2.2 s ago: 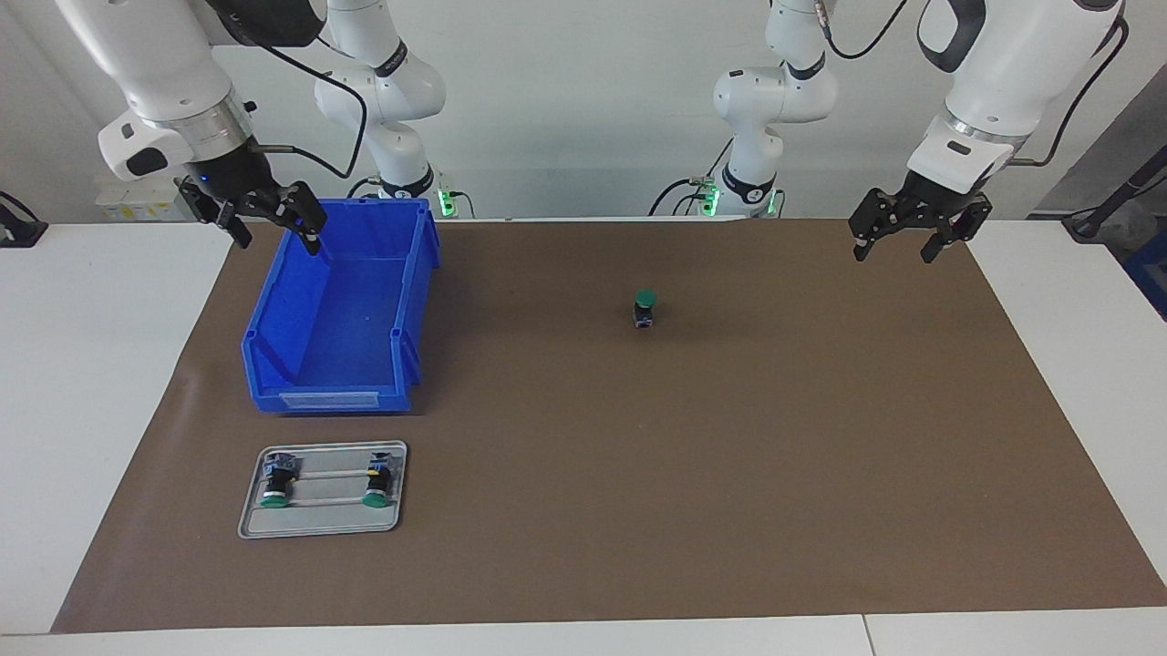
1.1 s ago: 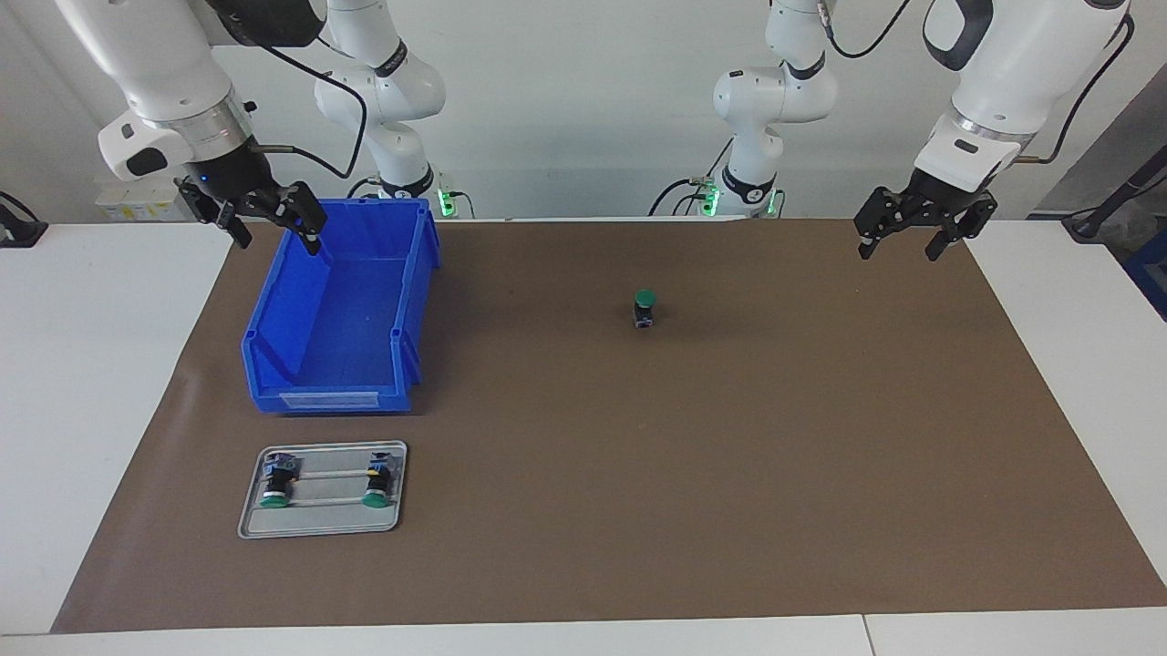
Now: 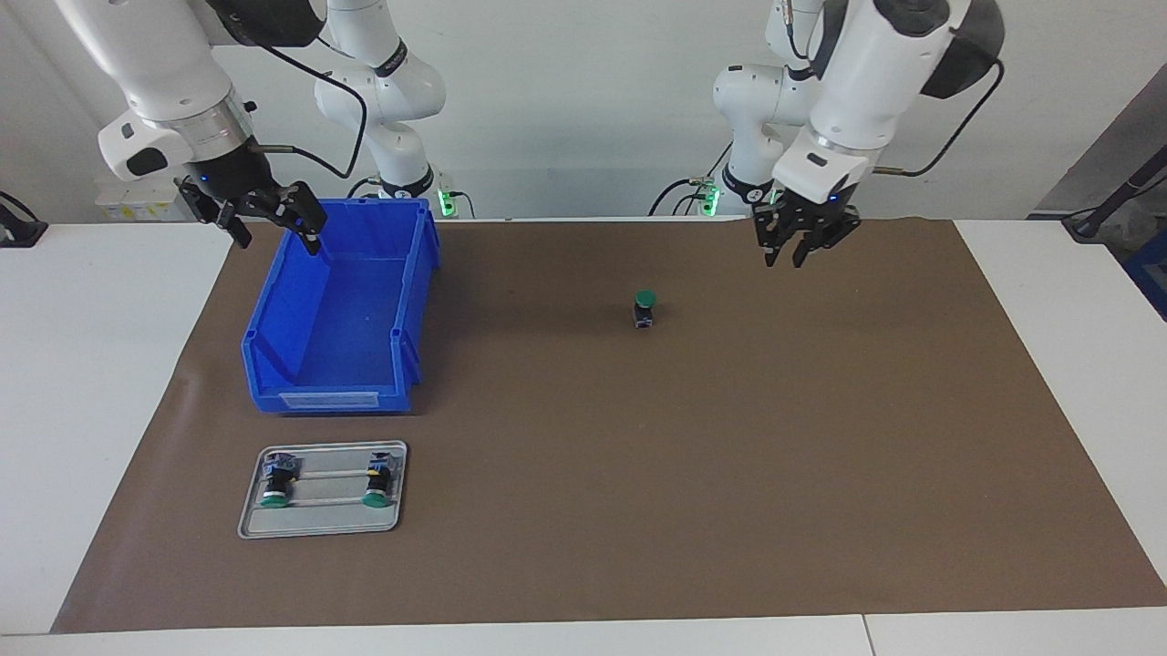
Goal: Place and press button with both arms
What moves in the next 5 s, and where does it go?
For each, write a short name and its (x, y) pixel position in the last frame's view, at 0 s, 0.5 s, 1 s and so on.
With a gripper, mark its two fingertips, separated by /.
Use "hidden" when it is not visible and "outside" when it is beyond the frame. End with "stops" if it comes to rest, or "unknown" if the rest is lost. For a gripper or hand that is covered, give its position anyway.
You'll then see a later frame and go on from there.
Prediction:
robot's left gripper: (768, 263)/(797, 263) (682, 307)/(682, 307) (657, 300)/(657, 300) (652, 292)/(652, 292) (646, 289)/(646, 289) (642, 295)/(642, 295) (640, 297)/(641, 297) (645, 291)/(646, 291) stops

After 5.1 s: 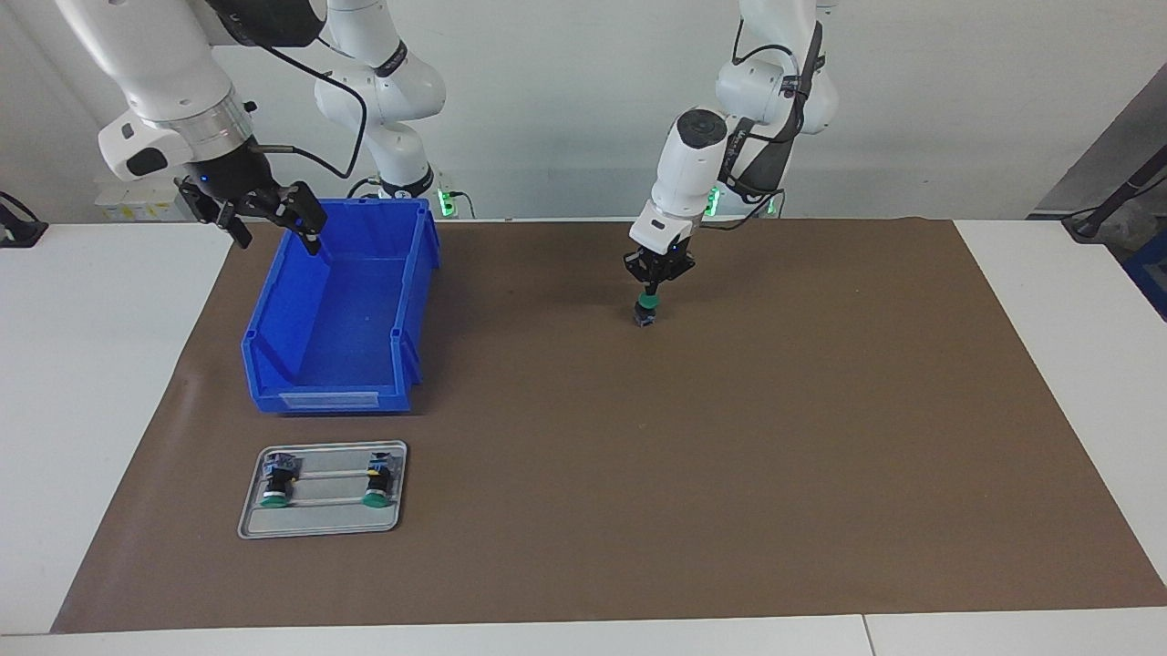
robot's left gripper: (648, 291)/(648, 291) (647, 291)/(647, 291) (648, 287)/(648, 287) (658, 283)/(659, 282) (811, 272)/(814, 272) (864, 219)/(918, 215) (861, 245)/(923, 240) (859, 260)/(920, 256) (877, 256)/(941, 253) stops
robot's right gripper: (249, 244)/(314, 250) (249, 244)/(314, 250) (249, 244)/(314, 250) (249, 244)/(314, 250) (249, 244)/(314, 250) (250, 244)/(314, 250) (320, 263)/(384, 267) (539, 291)/(590, 304) (623, 294)/(661, 318) (622, 302)/(658, 327) (628, 293)/(664, 316)

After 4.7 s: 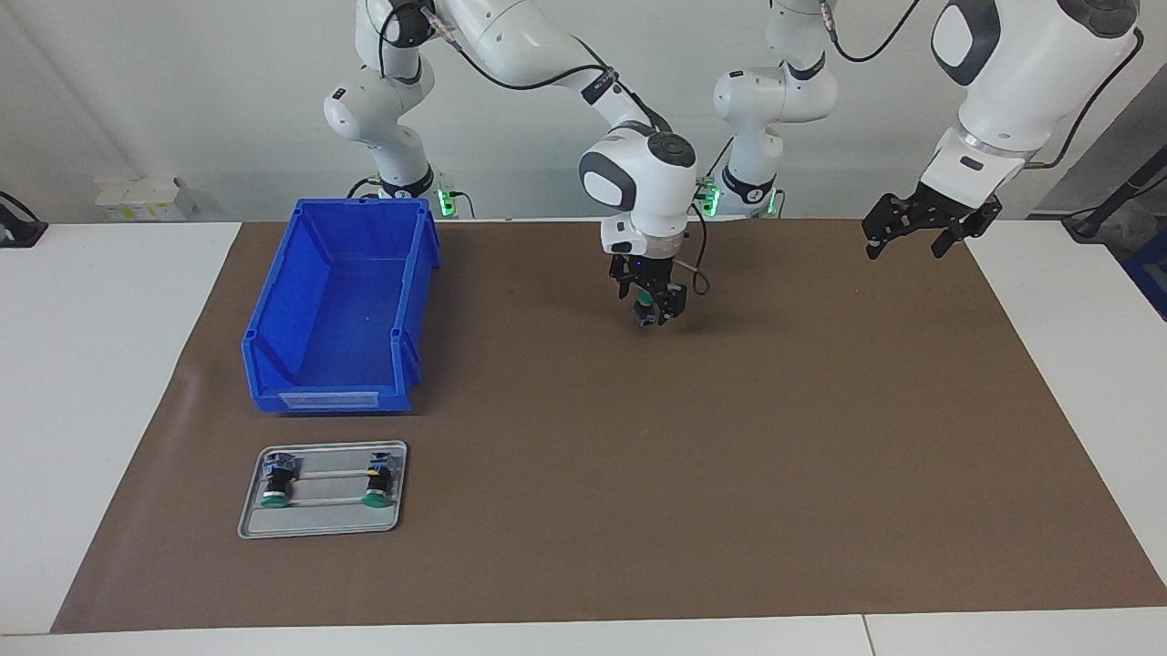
green push button: (645, 308) (645, 308) (645, 308) (629, 310) (575, 319) (439, 332) (400, 331) (361, 330) (335, 331) (340, 335) (345, 339)
robot's right gripper: (624, 299)/(660, 324) (626, 293)/(662, 316) (626, 295)/(660, 316) (630, 310)/(645, 320) (578, 317)/(597, 326) (413, 333)/(437, 338) (289, 317)/(314, 318) (325, 319)/(346, 319) (337, 335)/(358, 336) (338, 337)/(372, 341) (262, 312)/(315, 318)

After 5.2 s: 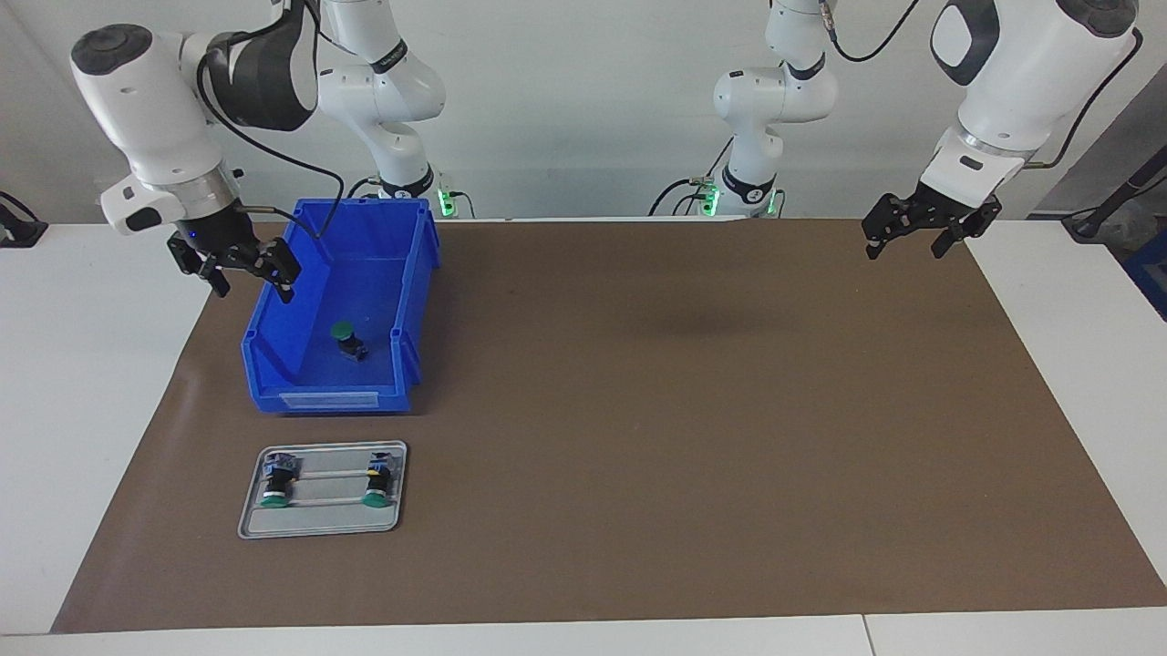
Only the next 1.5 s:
robot's right gripper: (231, 295)/(290, 302) (188, 223)/(256, 230) (195, 233)/(265, 237) (206, 236)/(277, 240)

